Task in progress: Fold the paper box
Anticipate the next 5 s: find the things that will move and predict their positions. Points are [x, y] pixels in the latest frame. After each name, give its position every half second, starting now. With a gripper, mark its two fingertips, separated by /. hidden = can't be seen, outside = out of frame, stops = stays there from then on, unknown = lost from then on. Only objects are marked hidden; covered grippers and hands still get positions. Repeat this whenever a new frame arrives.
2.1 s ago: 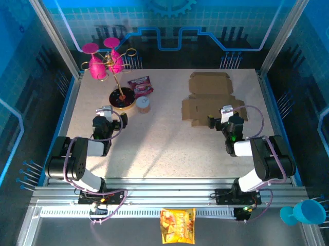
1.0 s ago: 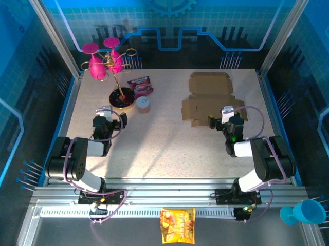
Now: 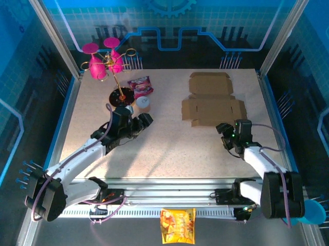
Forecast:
brown cardboard box: [213, 101] [212, 98] [212, 94] [212, 92] [212, 91] [214, 89] [221, 85] [198, 105] [192, 111] stops
robot's left gripper: [143, 127]/[151, 119] [146, 125]/[153, 117] [147, 123]/[154, 114] [163, 111]/[165, 94] [178, 108]/[177, 92] [179, 93]/[179, 91] [156, 95]/[151, 77] [130, 101]/[133, 87] [161, 84]/[165, 75] [168, 88]/[174, 80] [171, 91]/[177, 83]
robot's right gripper: [218, 128]/[222, 138] [217, 119]/[216, 124] [217, 104]/[217, 104] [217, 101]/[217, 101] [215, 94]/[215, 94] [215, 92]/[215, 92] [223, 74]/[223, 74] [196, 80]/[196, 80] [192, 85]/[192, 85] stops

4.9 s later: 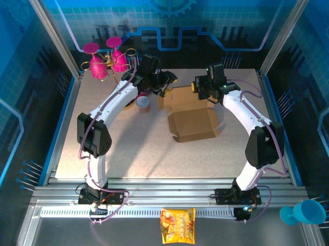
brown cardboard box: [192, 112] [190, 112] [195, 113] [199, 109] [202, 105] [201, 104] [201, 106] [198, 109] [194, 113] stops
robot's left gripper: [170, 91]/[176, 82] [175, 90]/[177, 86] [170, 93]/[175, 84] [152, 118]/[152, 117] [165, 114]/[167, 109] [174, 106]/[176, 100] [177, 111]/[180, 105] [168, 118]/[174, 112] [150, 122]/[157, 117] [150, 106]/[157, 104] [158, 104]/[166, 105]
robot's right gripper: [193, 86]/[193, 87] [193, 87]/[193, 88] [198, 88]/[198, 89] [209, 87]/[209, 87] [214, 81]/[214, 81] [214, 81]/[214, 81] [212, 80]/[212, 81] [208, 85]/[208, 85] [195, 91]/[195, 91] [194, 92]/[194, 92] [193, 93]/[193, 93]

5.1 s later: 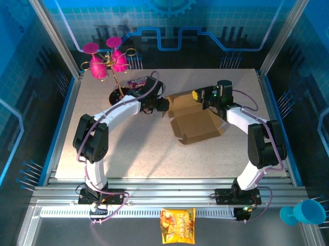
brown cardboard box: [194, 114] [194, 115] [195, 117] [195, 119] [196, 119] [199, 120] [200, 120] [200, 121] [200, 120] stops
robot's left gripper: [159, 106]/[166, 107] [163, 106]/[164, 106] [158, 105]/[167, 103] [146, 104]/[152, 102] [154, 113]/[158, 113] [162, 114]/[167, 115] [167, 117]/[173, 119] [171, 114]/[175, 116] [175, 113]/[179, 115] [172, 113]/[178, 115] [172, 113]/[176, 113]
robot's right gripper: [193, 93]/[193, 93] [192, 93]/[192, 93] [192, 96]/[192, 96] [192, 101]/[192, 101] stops

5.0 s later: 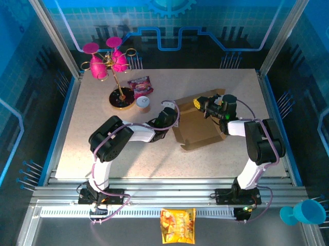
brown cardboard box: [198, 119] [198, 118] [197, 118] [191, 114] [182, 113] [178, 114] [178, 114] [179, 113] [180, 112] [180, 109] [181, 106]
robot's left gripper: [172, 113]/[176, 113] [172, 112]/[174, 112] [171, 111]/[171, 111] [166, 109]/[166, 109] [156, 101]/[156, 101] [154, 101]/[154, 101] [156, 98]/[156, 98] [156, 99]/[156, 99] [157, 98]/[157, 98] [156, 95]/[156, 95] [155, 94]/[156, 94]
robot's right gripper: [194, 100]/[194, 100] [194, 100]/[194, 100] [193, 101]/[193, 101] [201, 91]/[200, 99] [212, 83]/[213, 91] [212, 81]/[214, 86] [201, 82]/[206, 88] [198, 82]/[203, 89] [198, 81]/[198, 82] [203, 81]/[207, 89] [206, 97]/[210, 104]

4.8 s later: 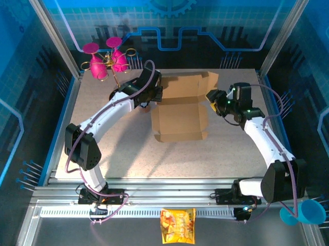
robot's right gripper: [207, 96]/[211, 103] [203, 96]/[207, 102] [202, 98]/[207, 104] [199, 97]/[204, 101] [196, 95]/[200, 99] [193, 97]/[197, 100] [220, 77]/[228, 80] [208, 82]/[215, 81] [209, 86]/[209, 86] [201, 85]/[206, 84] [219, 61]/[226, 62]

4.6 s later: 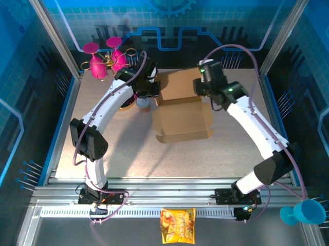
robot's right gripper: [198, 84]/[207, 83] [224, 60]/[230, 61] [212, 81]/[214, 82] [210, 83]/[211, 84] [219, 71]/[220, 72] [207, 78]/[207, 79] [206, 80]/[206, 82] [200, 87]/[201, 88] [194, 87]/[198, 86] [192, 88]/[198, 87] [192, 89]/[195, 89]

